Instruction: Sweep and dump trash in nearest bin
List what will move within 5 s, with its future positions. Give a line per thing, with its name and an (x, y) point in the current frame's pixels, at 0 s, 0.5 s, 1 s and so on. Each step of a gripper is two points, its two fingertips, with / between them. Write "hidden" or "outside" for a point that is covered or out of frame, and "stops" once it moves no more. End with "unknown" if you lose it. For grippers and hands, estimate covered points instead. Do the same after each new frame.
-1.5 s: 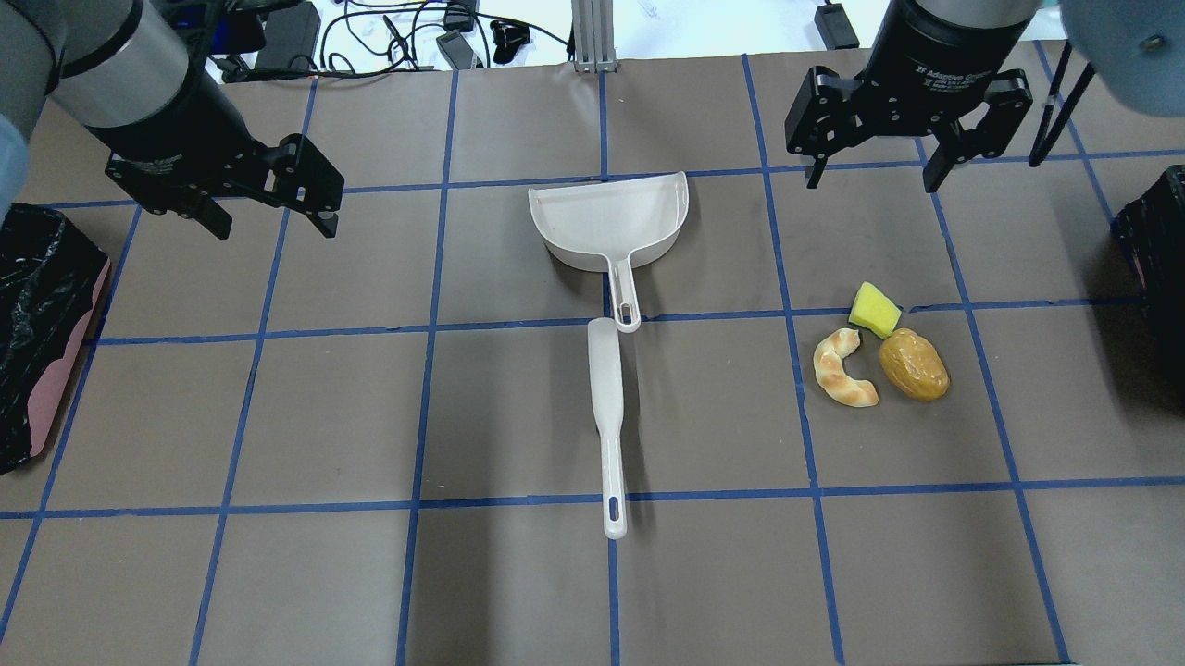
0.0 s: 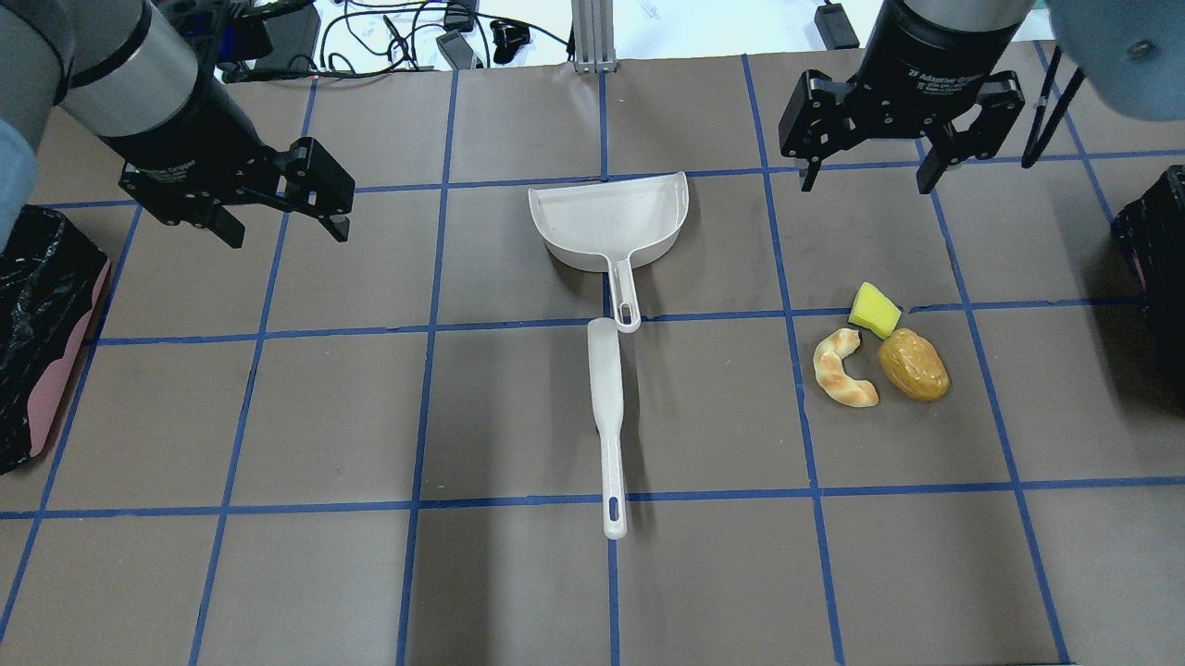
white dustpan: (611, 229) (611, 229) (611, 229) (611, 229) (611, 229) (611, 229) (611, 229) (611, 229) (614, 222) (617, 215) (625, 208)
robot's left gripper: (243, 240)/(340, 234) (247, 243)/(344, 237) (269, 268)/(363, 263) (350, 315)/(442, 318) (431, 375)/(517, 386) (504, 443)/(586, 452) (545, 480)/(627, 486) (569, 490)/(648, 495) (580, 502)/(655, 508) (590, 508)/(644, 513) (601, 511)/(634, 513)
robot's right gripper: (807, 185)/(914, 188) (806, 181)/(913, 185) (806, 181)/(913, 184) (804, 184)/(910, 187) (768, 207)/(855, 210) (695, 223)/(770, 227) (618, 251)/(687, 252) (595, 292)/(661, 290) (593, 312)/(651, 309) (608, 317)/(636, 315) (635, 293)/(659, 291)

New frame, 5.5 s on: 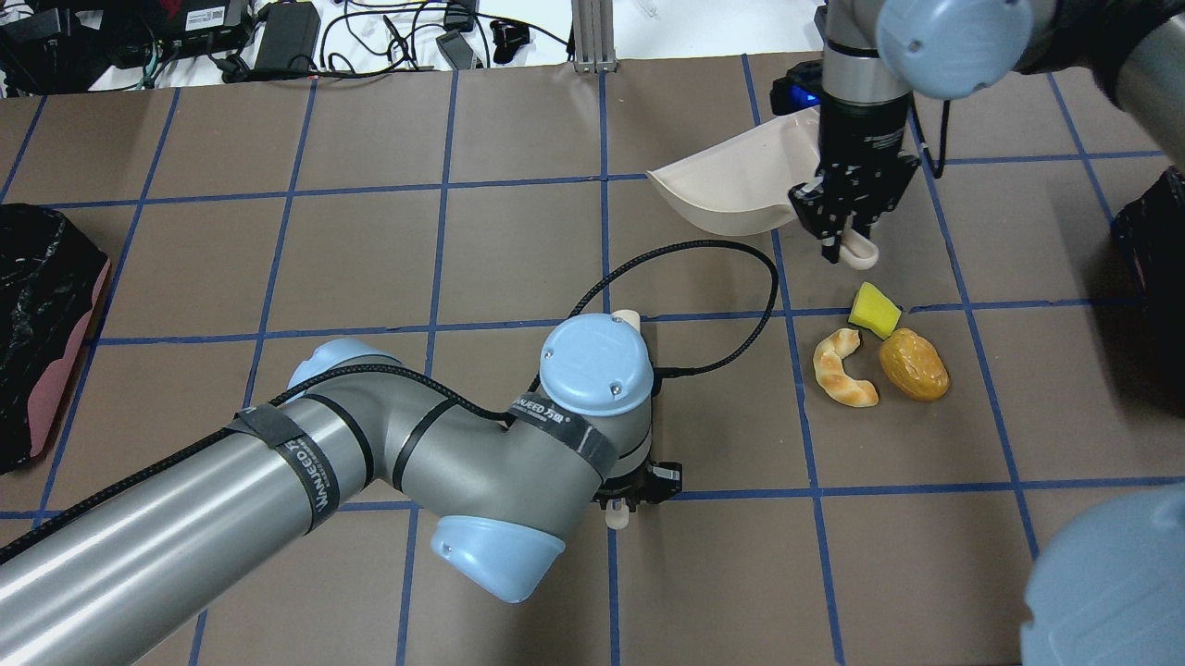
white dustpan: (754, 179) (875, 222) (996, 264) (1075, 307) (1072, 338) (1052, 346) (1031, 340) (1021, 340) stops
white hand brush: (622, 414) (662, 382) (701, 351) (738, 346) (778, 354) (801, 369) (817, 398) (833, 408) (864, 398) (891, 381) (924, 383)
yellow sponge piece: (874, 309) (874, 309) (874, 309) (874, 309) (874, 309) hidden (874, 309) (876, 307) (885, 300) (908, 287) (926, 291)
curved croissant: (842, 368) (842, 368) (842, 368) (842, 368) hidden hidden hidden (847, 364) (866, 352) (903, 341) (934, 341)
golden oval bread roll: (913, 364) (913, 364) (913, 364) (913, 364) (913, 364) (913, 364) hidden hidden (919, 359) (945, 354) (978, 355)
robot's left gripper: (607, 501)/(630, 502) (625, 450)/(649, 447) (685, 421)/(708, 413) (764, 433)/(787, 424) (817, 439)/(839, 429) (845, 456)/(866, 445) (862, 482)/(882, 469) (874, 498)/(894, 486) (901, 481)/(922, 471) (923, 459)/(945, 452) (962, 461)/(986, 455)
robot's right gripper: (827, 262)/(851, 253) (1057, 263)/(1070, 246) outside outside outside outside outside outside outside/(1183, 311) stops

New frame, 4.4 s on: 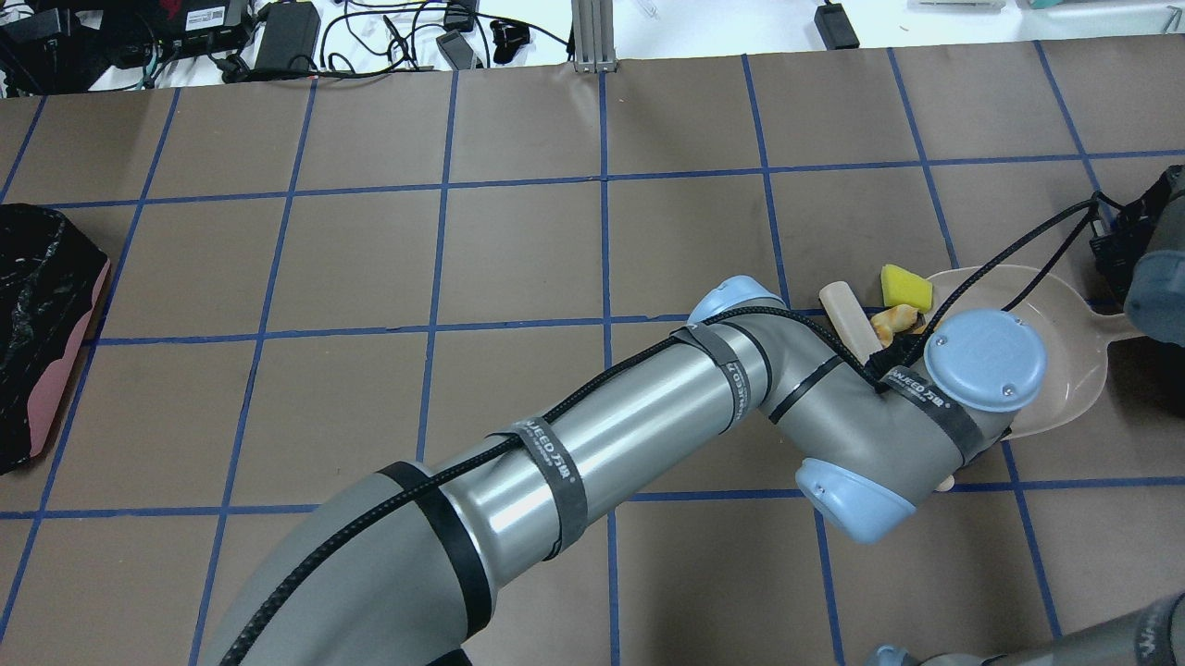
white dustpan: (1018, 346) (1018, 346) (1018, 346) (1018, 346) (1020, 342) (1023, 338) (1066, 298) (1131, 252) (1170, 229) (1181, 189) hidden
white hand brush: (887, 381) (920, 383) (952, 384) (1005, 380) (976, 356) (941, 332) (783, 278) (669, 268) (610, 328) (590, 372) (592, 393)
yellow sponge piece: (905, 287) (924, 290) (942, 293) (946, 299) (947, 294) (949, 288) (996, 244) (1064, 194) (1140, 171) (1173, 165) hidden
curved croissant: (898, 340) (930, 341) (962, 342) (975, 344) hidden hidden (1012, 296) (1076, 252) (1153, 229) hidden hidden
golden oval bread roll: (941, 353) (973, 355) (1006, 357) (1020, 357) hidden hidden (1064, 308) (1124, 266) hidden hidden hidden
robot's left gripper: (920, 462)/(942, 455) (956, 459)/(979, 453) (999, 485)/(1023, 477) (1042, 485)/(1068, 477) (1034, 501)/(1061, 494) (930, 442)/(955, 437) (784, 360)/(809, 357) (650, 364)/(673, 365) (587, 418)/(610, 420) (562, 471)/(587, 472) (575, 488)/(599, 489)
robot's right gripper: outside/(1180, 313) outside/(1179, 313) outside/(1179, 312) outside/(1178, 312) (1183, 333)/(1173, 311) outside outside outside outside outside outside

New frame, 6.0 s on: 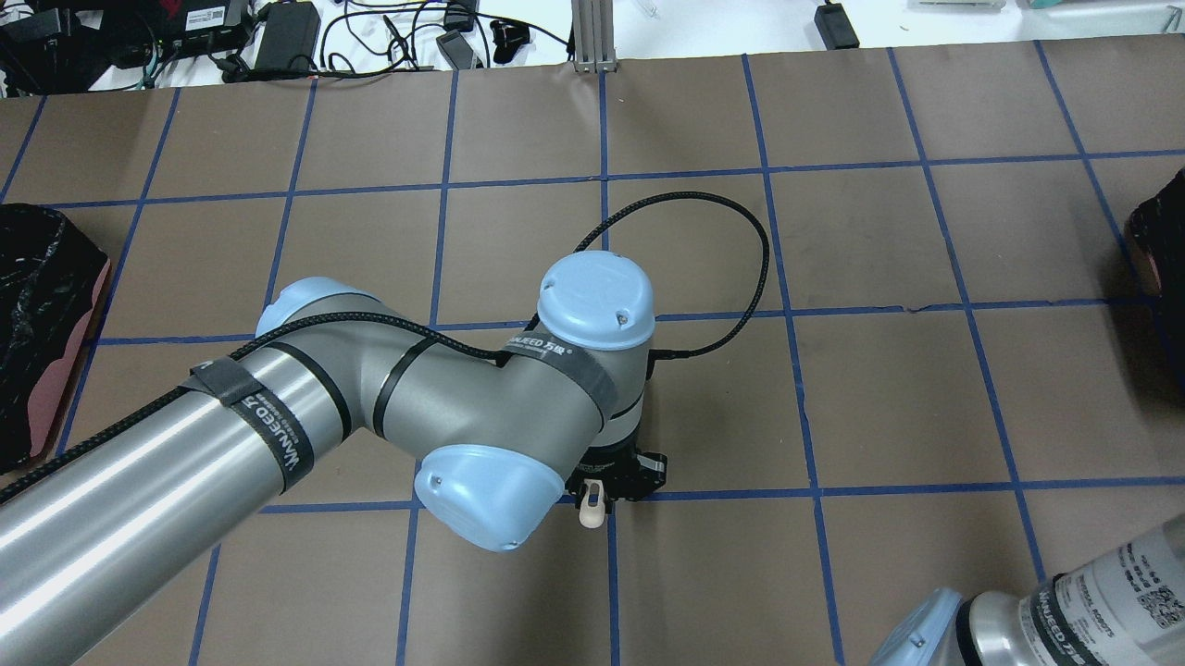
white dustpan: hidden hidden hidden hidden hidden (1176, 139) (1102, 86) (1008, 81) (841, 78) (715, 127) (642, 182)
white hand brush: (604, 413) (603, 417) (602, 422) (603, 426) (604, 430) stops
robot's left gripper: (581, 502)/(605, 505) (577, 509)/(601, 512) (577, 511)/(601, 514) (577, 512)/(601, 516) (575, 514)/(603, 518) (568, 511)/(611, 517) (569, 461)/(633, 469) (514, 320)/(599, 322) (343, 199)/(433, 200) (250, 197)/(346, 193) (242, 228)/(340, 224)
robot's right gripper: outside outside outside outside outside outside outside (1102, 180)/(1125, 167) (907, 184)/(933, 176) (744, 222)/(770, 219) (651, 271)/(677, 269)

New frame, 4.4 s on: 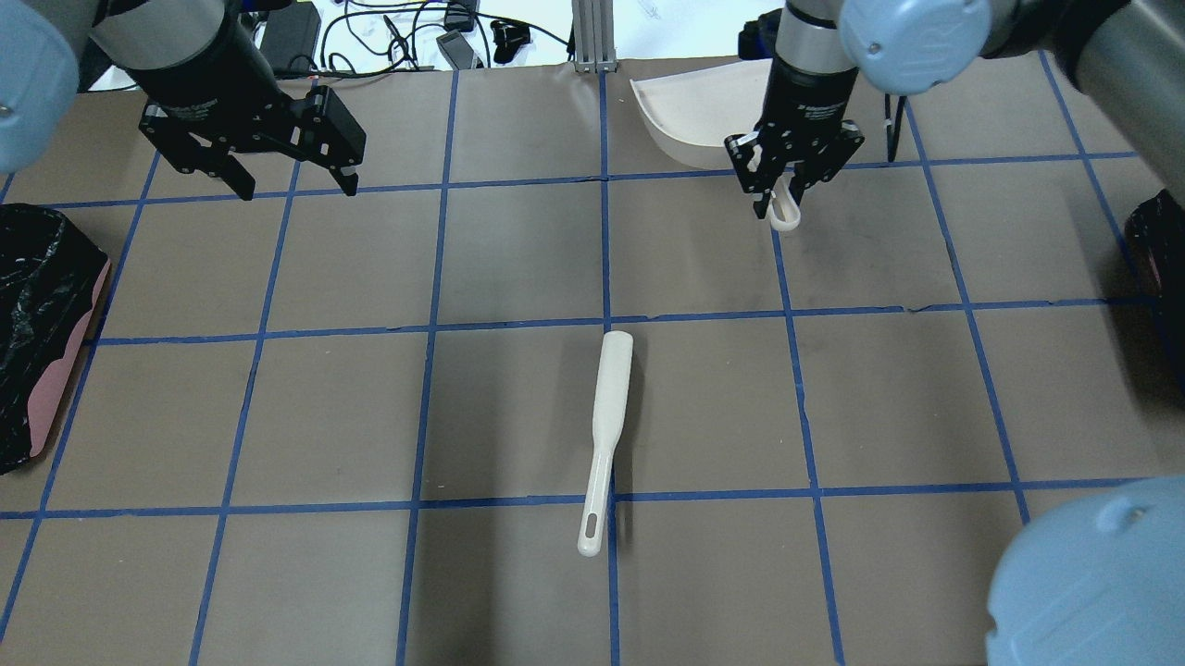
white dustpan: (726, 118) (651, 175) (629, 198) (613, 217) (600, 233) stops
robot's left gripper: (255, 192)/(351, 187) (242, 227)/(340, 223) (241, 228)/(340, 224) (243, 231)/(342, 226) (246, 239)/(344, 234) (247, 228)/(345, 223) (251, 209)/(347, 207) stops
robot's right gripper: (763, 214)/(790, 211) (661, 265)/(687, 263) (606, 308)/(631, 305) (603, 319)/(628, 316) (609, 315)/(634, 312) (614, 318)/(639, 316) (594, 303)/(664, 297) (607, 275)/(691, 270) (637, 298)/(738, 296) (720, 268)/(824, 270) (830, 228)/(937, 231)

